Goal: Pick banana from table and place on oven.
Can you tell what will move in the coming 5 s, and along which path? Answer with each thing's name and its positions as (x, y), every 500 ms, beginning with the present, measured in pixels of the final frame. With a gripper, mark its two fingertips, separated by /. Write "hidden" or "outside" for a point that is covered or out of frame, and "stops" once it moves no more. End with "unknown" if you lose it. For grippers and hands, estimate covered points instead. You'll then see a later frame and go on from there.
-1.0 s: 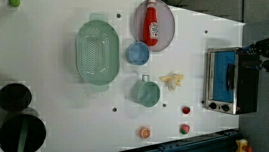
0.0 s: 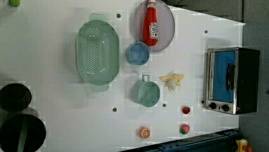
peeled toy banana: (172, 81) (172, 81) (172, 81) (172, 82) (172, 82) (190, 75) (216, 73) (246, 81) (263, 84) (263, 82) (253, 82)
black robot gripper: outside (187, 81)/(199, 94) (179, 76)/(190, 89) (171, 77)/(180, 89) (168, 79)/(175, 86) (185, 72)/(194, 79) (210, 71)/(219, 78) (241, 78)/(250, 85) (258, 81)/(267, 88) (257, 79)/(266, 86) (247, 78)/(258, 85)

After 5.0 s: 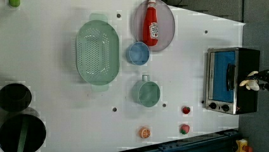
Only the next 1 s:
peeled toy banana: (251, 82) (248, 78) (247, 77)
black robot gripper: (246, 78)/(257, 86) (256, 76)/(266, 88) outside

